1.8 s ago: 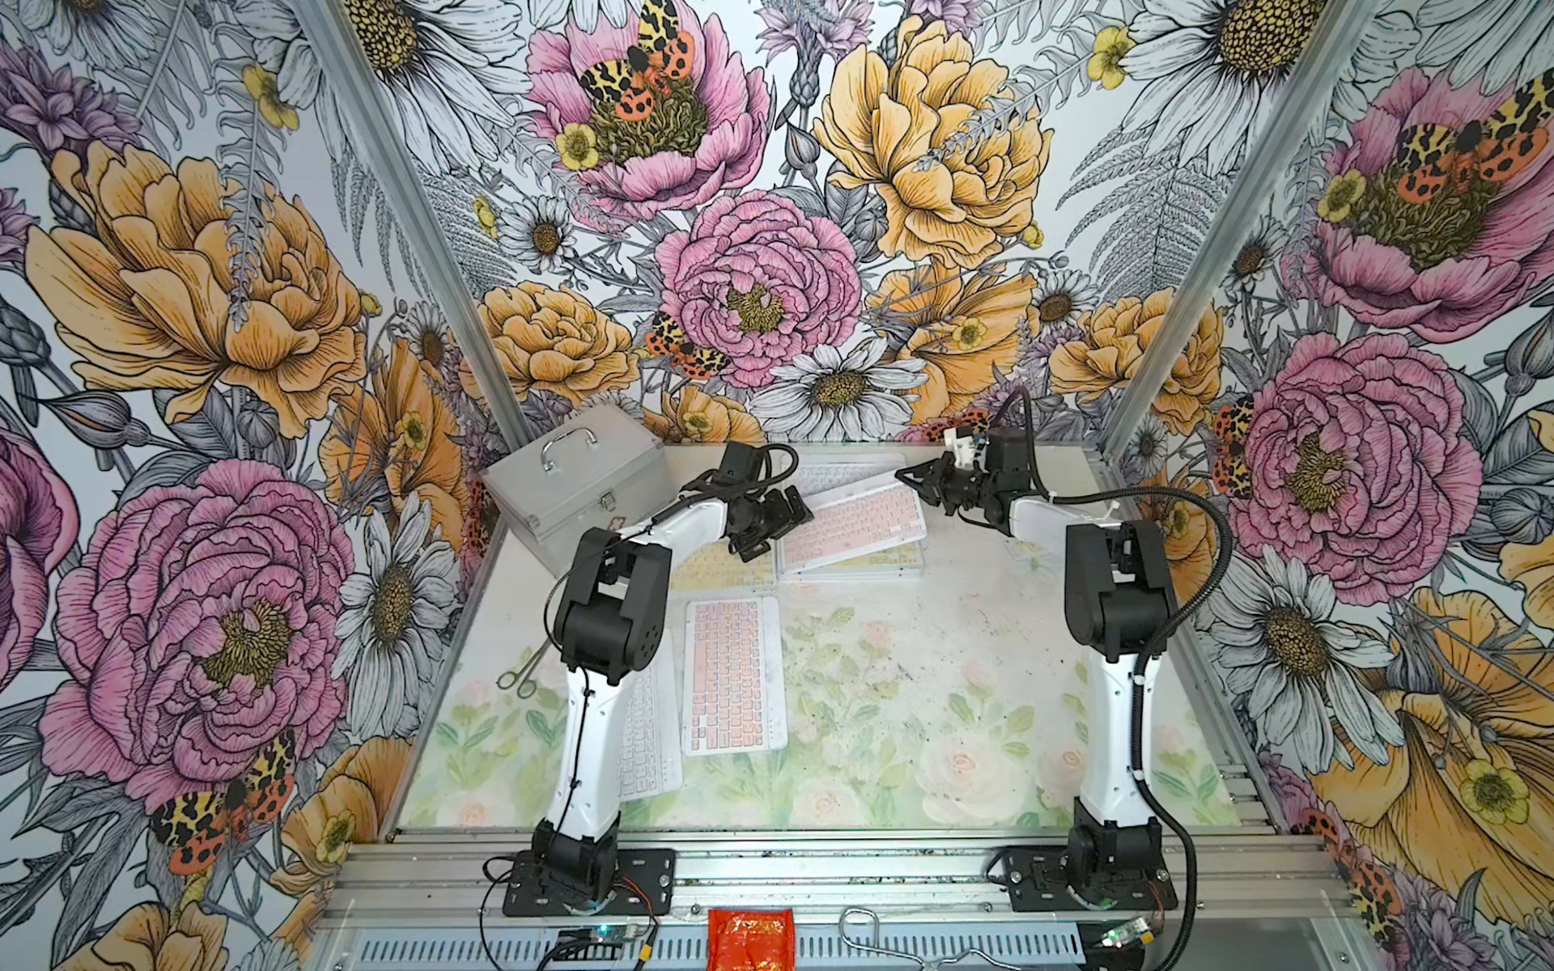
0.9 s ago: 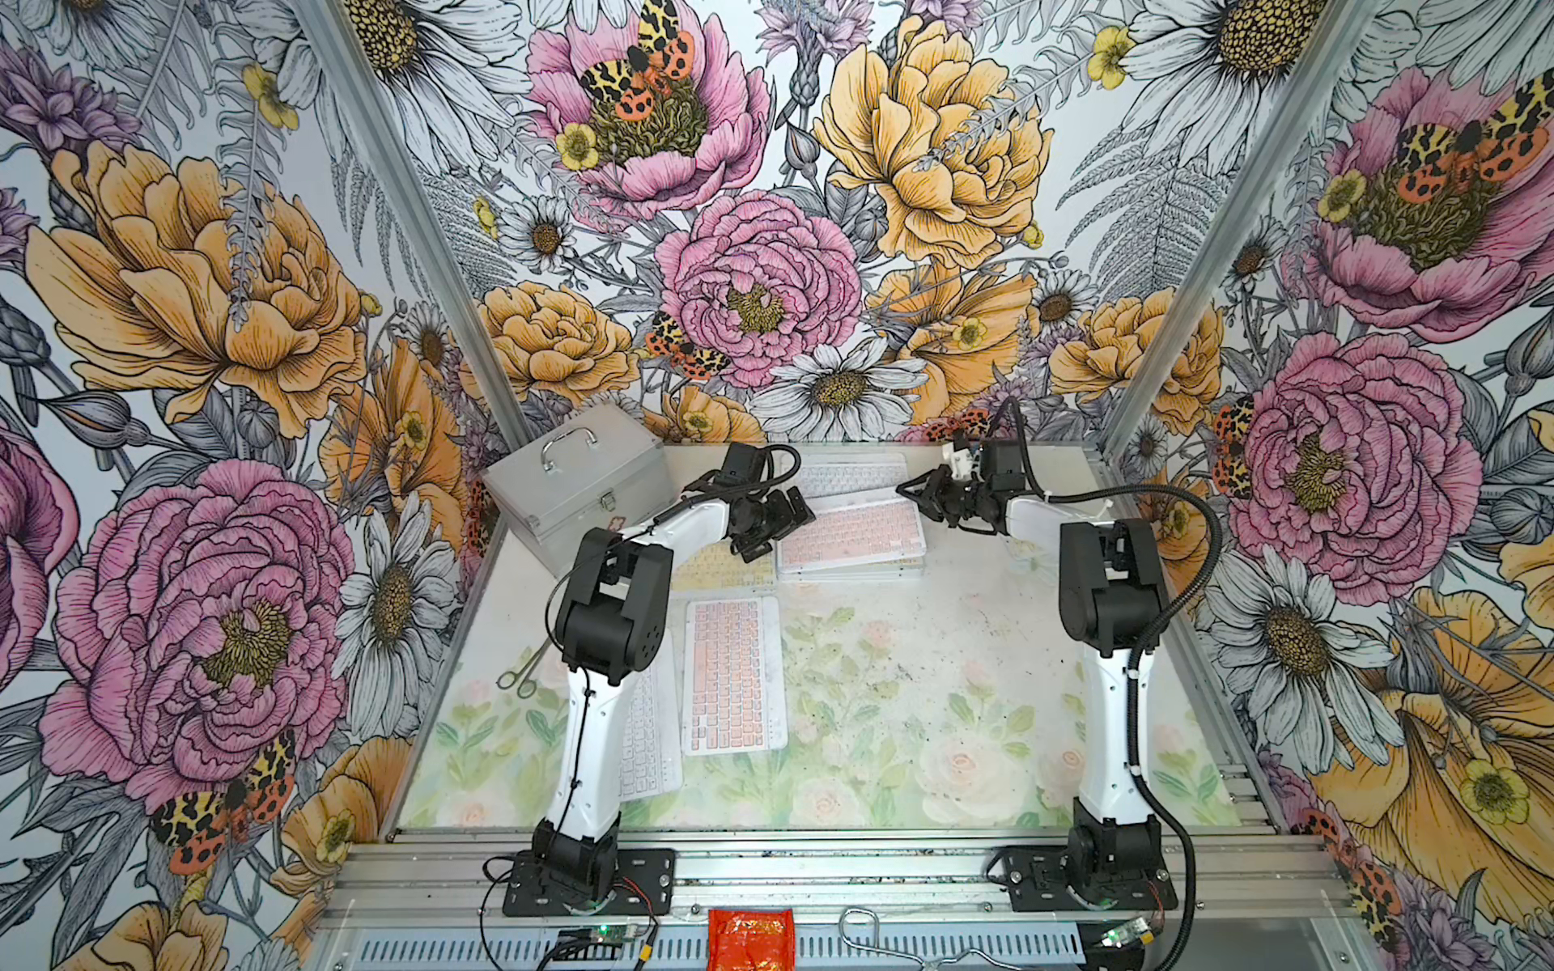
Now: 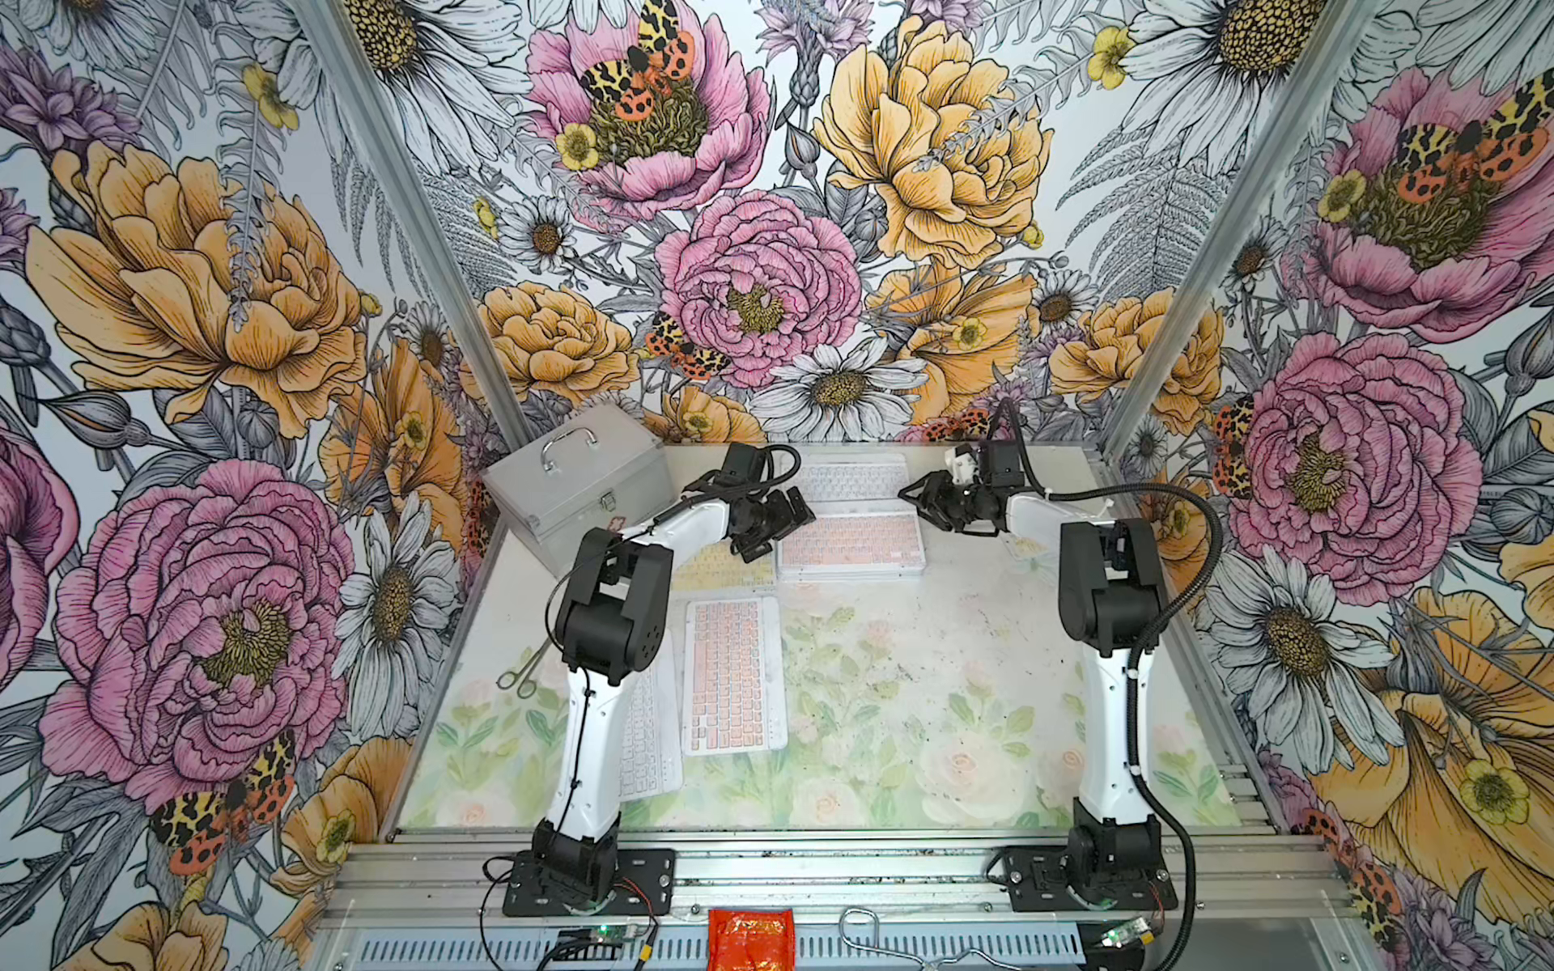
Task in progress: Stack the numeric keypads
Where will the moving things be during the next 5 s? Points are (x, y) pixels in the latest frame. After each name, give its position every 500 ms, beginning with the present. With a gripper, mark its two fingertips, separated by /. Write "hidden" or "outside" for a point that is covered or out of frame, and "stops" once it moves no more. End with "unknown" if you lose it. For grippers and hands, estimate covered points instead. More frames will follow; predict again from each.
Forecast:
robot's left gripper: (771, 545)/(812, 517) (770, 548)/(812, 519) (751, 537)/(796, 510) (825, 544)/(877, 529) (828, 551)/(880, 537) (834, 552)/(886, 538) (838, 556)/(890, 543) (826, 565)/(878, 551) stops
robot's right gripper: (900, 493)/(913, 507) (898, 492)/(917, 509) (933, 472)/(977, 493) (977, 491)/(1024, 511) (974, 504)/(1022, 524) (993, 536)/(1043, 559) (1034, 545)/(1086, 573) (1016, 518)/(1069, 536) (1017, 521)/(1071, 536) (1026, 532)/(1080, 548) (1053, 569)/(1111, 588)

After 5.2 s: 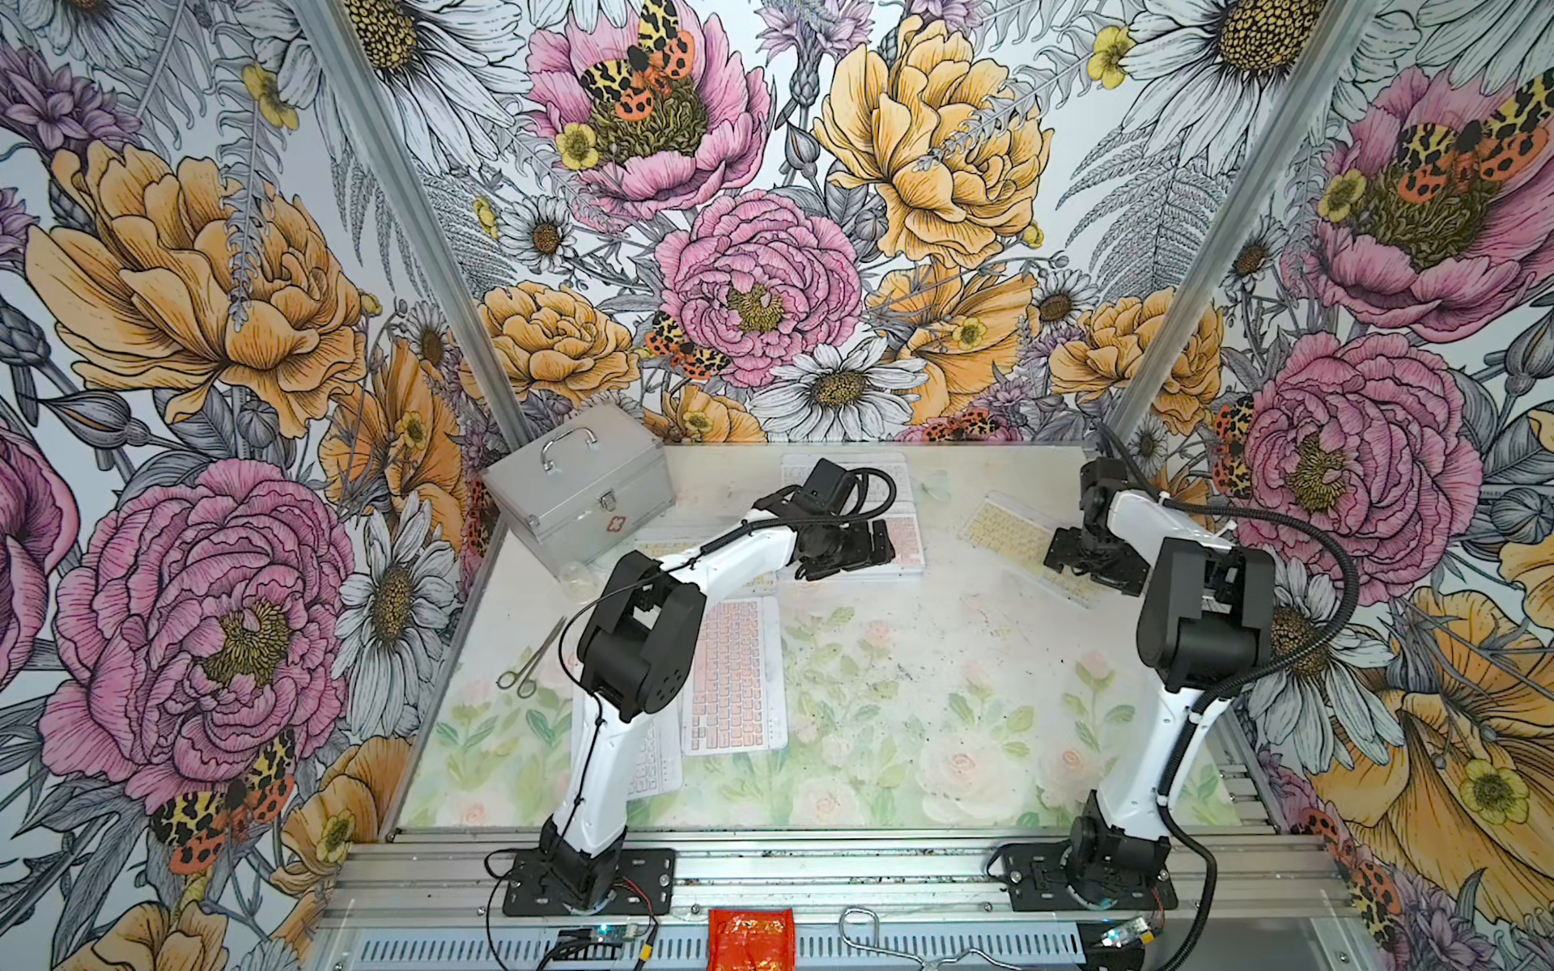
yellow keyboard: (1037, 551) (1039, 552) (1032, 581) (1027, 648) (1027, 649) (1012, 652) (954, 648) (889, 646) stops
robot's left gripper: (840, 566)/(892, 553) (839, 565)/(891, 552) (837, 570)/(889, 556) (849, 584)/(900, 571) (899, 603)/(952, 594) (934, 623)/(985, 617) (854, 634)/(902, 617) (808, 623)/(854, 600) stops
robot's right gripper: (1063, 569)/(1123, 589) (1007, 487)/(1055, 508) (986, 503)/(1034, 522) (983, 573)/(1038, 596) (1082, 608)/(1127, 657) (1061, 597)/(1102, 644) (965, 595)/(1009, 633) (936, 589)/(978, 622) (928, 580)/(962, 614) stops

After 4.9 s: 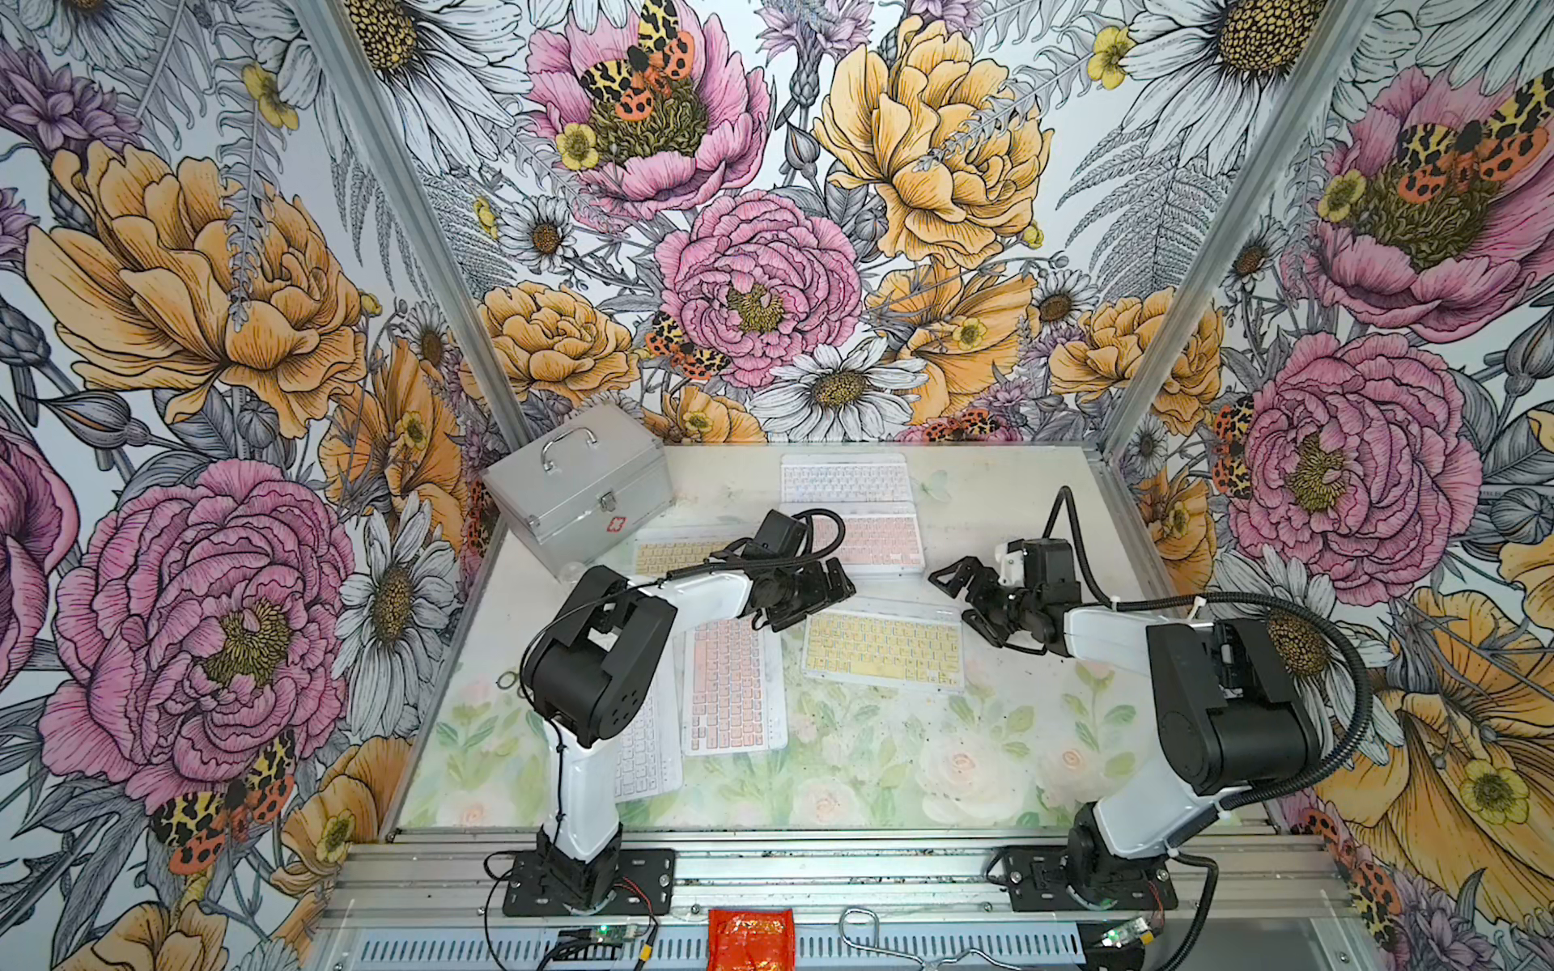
yellow keyboard: (884, 643) (884, 644) (889, 617) (901, 599) (905, 596) (901, 612) (901, 617) (903, 621) (896, 619) (906, 621) (888, 552)
robot's left gripper: (808, 615)/(855, 592) (809, 610)/(852, 583) (812, 605)/(848, 570) (827, 608)/(858, 569) (834, 609)/(863, 570) (849, 609)/(878, 571) (849, 610)/(878, 571) (849, 609)/(878, 571) (850, 610)/(878, 571) (848, 606)/(876, 568) (816, 549)/(847, 511)
robot's right gripper: (930, 578)/(960, 614) (930, 574)/(960, 609) (932, 536)/(957, 564) (938, 494)/(955, 523) (945, 483)/(953, 517) (932, 524)/(946, 561) (935, 545)/(954, 574) (939, 542)/(954, 566) (942, 550)/(948, 559) (951, 554)/(954, 556) (945, 472)/(947, 475)

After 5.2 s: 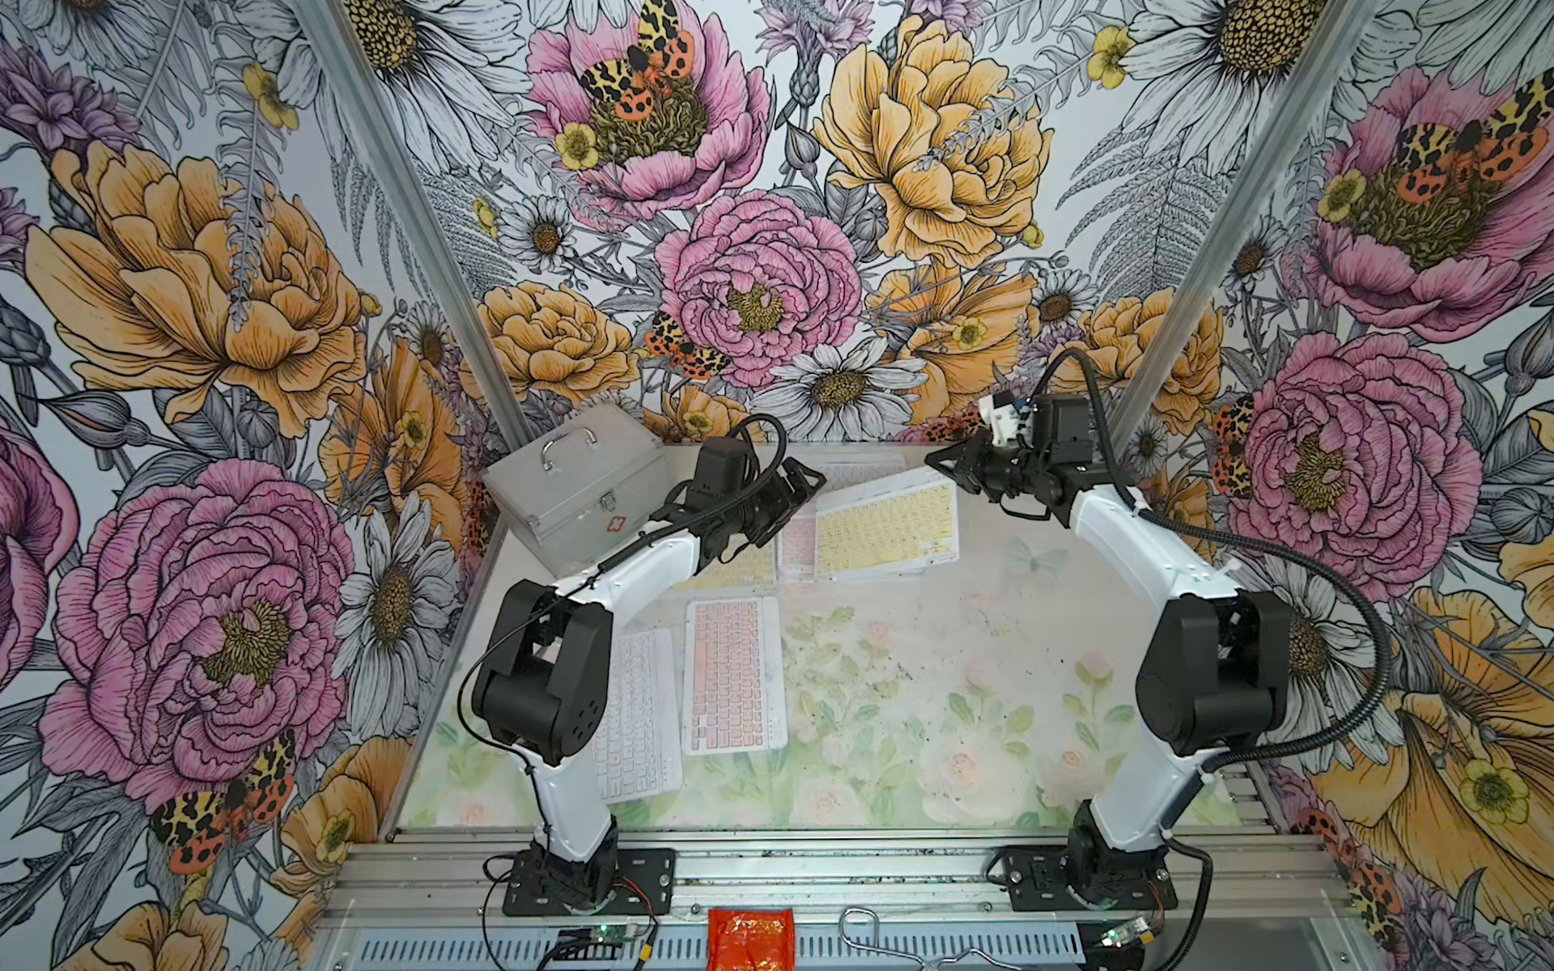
yellow keyboard: (881, 524) (855, 517) (846, 521) (840, 527) (843, 529) stops
robot's left gripper: (790, 516)/(825, 481) (772, 539)/(813, 509) (770, 536)/(811, 507) (770, 539)/(812, 511) (770, 541)/(812, 513) (774, 544)/(816, 517) stops
robot's right gripper: (928, 458)/(930, 460) (895, 452)/(896, 454) (888, 461)/(889, 463) (886, 471)/(887, 473) (891, 475)/(893, 479) (892, 474)/(899, 486) (894, 463)/(908, 483) (904, 493)/(932, 520) (891, 519)/(930, 543) (881, 524)/(922, 547) (878, 526)/(920, 548)

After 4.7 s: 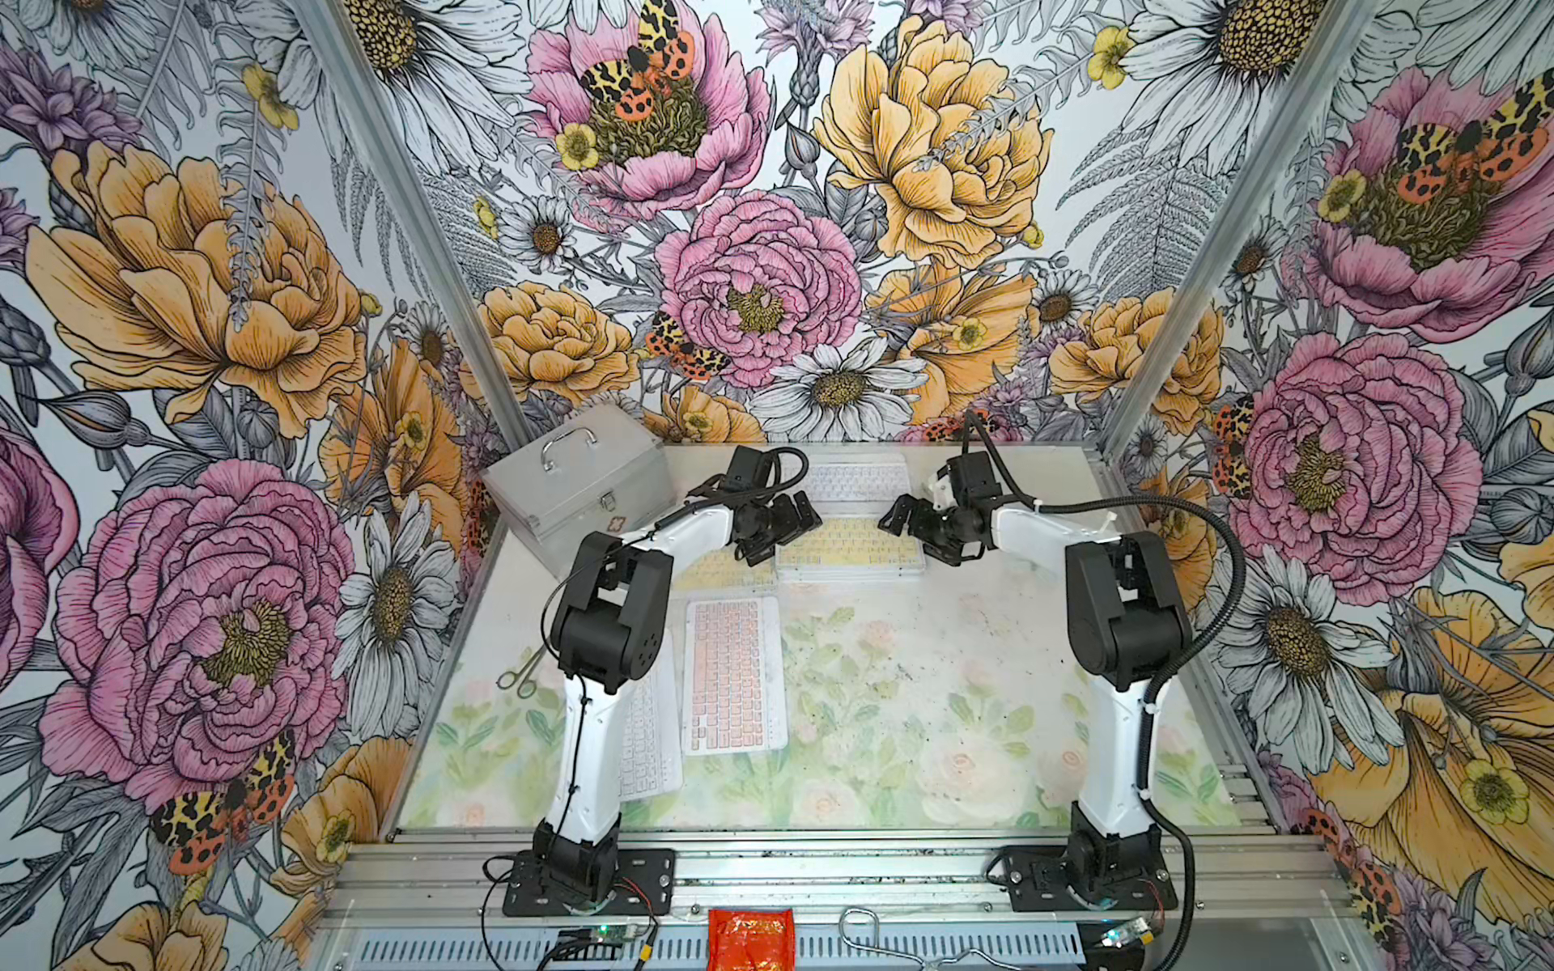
pink keyboard: (733, 672) (733, 672) (733, 672) (733, 672) (733, 672) (733, 672) (736, 676) (755, 679) (853, 686) (901, 691) (903, 692)
robot's left gripper: (779, 549)/(821, 522) (773, 550)/(816, 522) (760, 563)/(803, 534) (775, 566)/(818, 537) (776, 565)/(818, 536) (762, 574)/(805, 545) (677, 646)/(728, 615) (700, 667)/(756, 645) (806, 674)/(862, 657) (833, 680)/(885, 660) (829, 689)/(881, 668)
robot's right gripper: (880, 525)/(921, 548) (879, 527)/(922, 549) (906, 548)/(956, 564) (902, 593)/(956, 601) (897, 580)/(950, 588) (892, 582)/(945, 589) (845, 608)/(897, 608) (844, 618)/(896, 619) (905, 601)/(953, 619) (934, 614)/(976, 636) (922, 642)/(954, 652)

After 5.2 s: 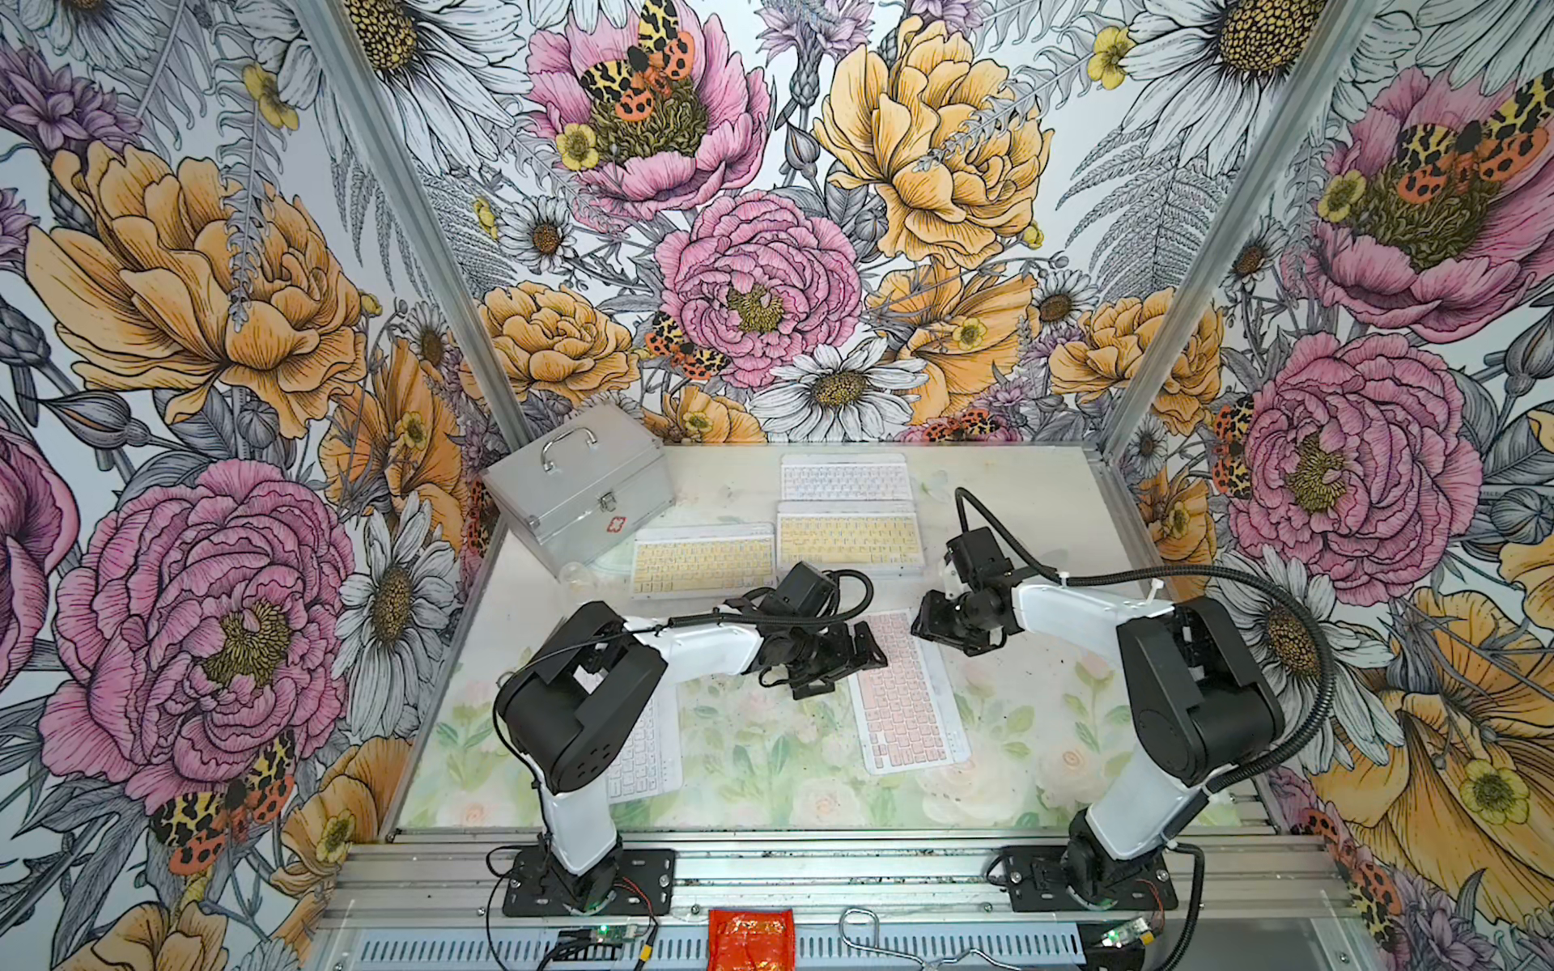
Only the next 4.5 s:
pink keyboard: (903, 692) (906, 682) (908, 682) (909, 682) (907, 678) (892, 664) stops
robot's left gripper: (835, 686)/(885, 664) (844, 692)/(893, 666) (852, 692)/(900, 667) (858, 695)/(906, 670) (865, 692)/(911, 668) (851, 684)/(897, 657) (772, 644)/(816, 613) (789, 646)/(834, 618) (799, 637)/(842, 609) (801, 634)/(845, 606)
robot's right gripper: (913, 631)/(936, 638) (875, 607)/(891, 611) (908, 604)/(938, 614) (958, 678)/(1011, 704) (942, 668)/(989, 700) (926, 616)/(973, 641) (920, 601)/(963, 624) (914, 596)/(951, 622) (925, 590)/(959, 617) (923, 585)/(954, 613)

